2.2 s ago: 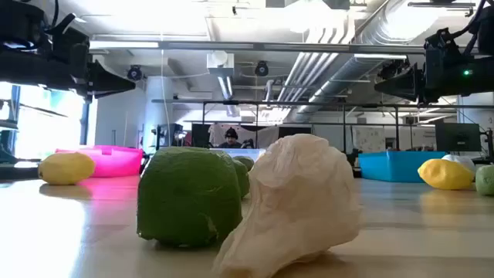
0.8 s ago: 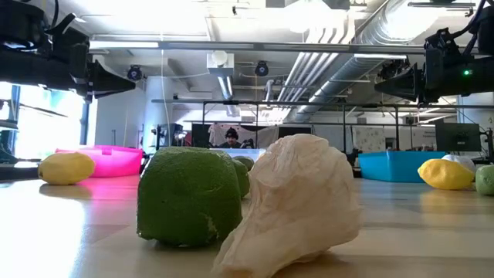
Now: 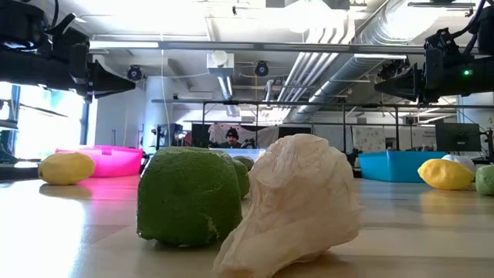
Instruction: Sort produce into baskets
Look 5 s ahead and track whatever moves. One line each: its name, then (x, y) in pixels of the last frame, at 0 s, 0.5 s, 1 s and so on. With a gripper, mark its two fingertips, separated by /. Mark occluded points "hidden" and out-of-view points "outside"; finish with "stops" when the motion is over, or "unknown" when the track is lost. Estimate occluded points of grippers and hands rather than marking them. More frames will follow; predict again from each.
robot's left gripper: (136, 87)/(136, 87) (136, 87)/(136, 87) (136, 82)/(136, 82) (137, 79)/(137, 79) (140, 96)/(140, 96) (153, 62)/(153, 62) (167, 38)/(167, 38) (163, 51)/(163, 51) (132, 40)/(132, 40) (81, 6)/(81, 6) outside

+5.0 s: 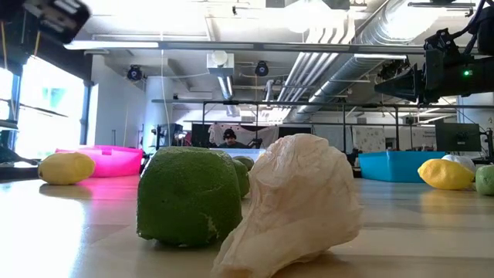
orange-yellow lemon: hidden hidden hidden hidden (5, 151) (82, 110) (110, 120) (113, 141) hidden hidden hidden
robot's left gripper: outside outside outside outside outside (101, 97)/(90, 98) (106, 113)/(108, 115) (114, 134)/(110, 139) (114, 146)/(111, 151) (117, 145)/(116, 152) (116, 146)/(115, 152)

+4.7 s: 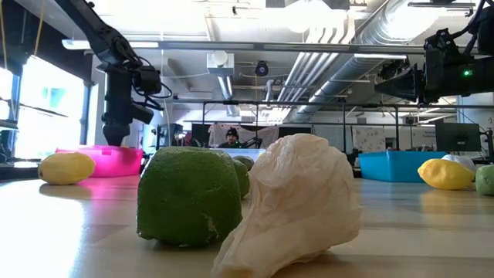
robot's left gripper: (117, 145)/(116, 152) (117, 142)/(116, 149) (141, 124)/(141, 124) (167, 95)/(167, 95) (182, 69)/(182, 69) (159, 44)/(159, 44) (163, 36)/(163, 36) (181, 44)/(181, 44) (189, 36)/(189, 36) stops
robot's right gripper: (375, 91)/(375, 91) (375, 91)/(375, 91) (375, 91)/(375, 91) (375, 91)/(375, 91) (375, 91)/(375, 91) (375, 91)/(375, 91) (375, 91)/(375, 91) (375, 78)/(375, 78) (369, 99)/(368, 105) (356, 110)/(359, 119) (326, 127)/(332, 133)

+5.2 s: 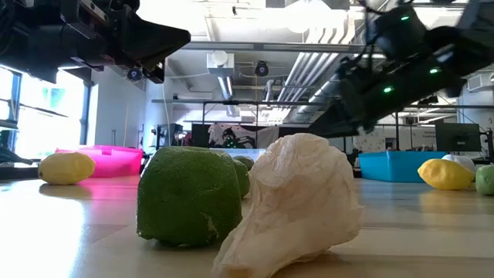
robot's left gripper: (189, 37)/(189, 37) (189, 38)/(189, 38) (189, 40)/(189, 40) (189, 44)/(189, 44) (189, 46)/(189, 46) (189, 46)/(189, 46) (189, 47)/(189, 47) (189, 47)/(189, 47) (189, 48)/(189, 48) (190, 48)/(190, 48) (191, 53)/(191, 53)
robot's right gripper: (305, 136)/(313, 139) (260, 157)/(272, 153) (262, 182)/(272, 176) (272, 172)/(276, 170) (356, 128)/(363, 124) (379, 148)/(388, 147) (378, 151)/(387, 152) (381, 164)/(391, 165) (381, 165)/(400, 166) (379, 141)/(393, 143) (359, 115)/(359, 115)

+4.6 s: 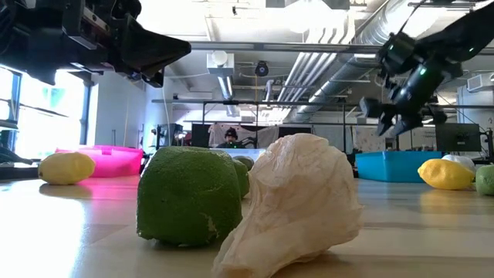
light green lime: (489, 180) (489, 180) (489, 180) (489, 180) (489, 180) (489, 180) (492, 182) (410, 161) (305, 134) hidden hidden
robot's left gripper: (190, 48)/(190, 48) (191, 54)/(191, 54) (191, 56)/(191, 56) (191, 56)/(191, 56) (191, 56)/(191, 56) (190, 57)/(190, 57) (190, 60)/(190, 60) (190, 61)/(190, 61) (190, 62)/(190, 62) stops
robot's right gripper: (379, 134)/(389, 135) (356, 112)/(356, 112) (403, 87)/(403, 87) (463, 96)/(462, 97) outside/(488, 151) outside/(478, 174) outside (415, 179)/(410, 178) (265, 115)/(267, 116) (247, 120)/(250, 121) (235, 141)/(238, 141)

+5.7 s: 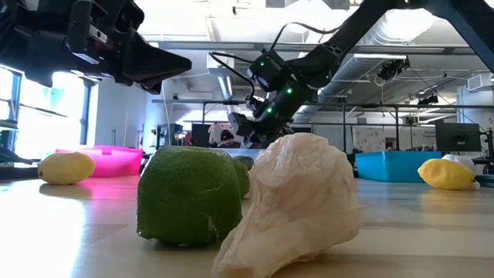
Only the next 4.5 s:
robot's left gripper: (190, 65)/(190, 65) (191, 65)/(190, 65) (191, 68)/(191, 68) (190, 73)/(190, 73) (189, 77)/(189, 77) (189, 78)/(189, 78) (189, 78)/(189, 78) (190, 78)/(190, 78) (190, 77)/(190, 77) (195, 76)/(195, 76)
robot's right gripper: (242, 153)/(247, 154) (239, 151)/(251, 150) (234, 126)/(235, 126) (256, 146)/(256, 146) (271, 151)/(271, 151) (268, 150)/(273, 152) (241, 127)/(272, 139) (274, 165)/(296, 164) (265, 181)/(283, 182) (256, 179)/(261, 178)

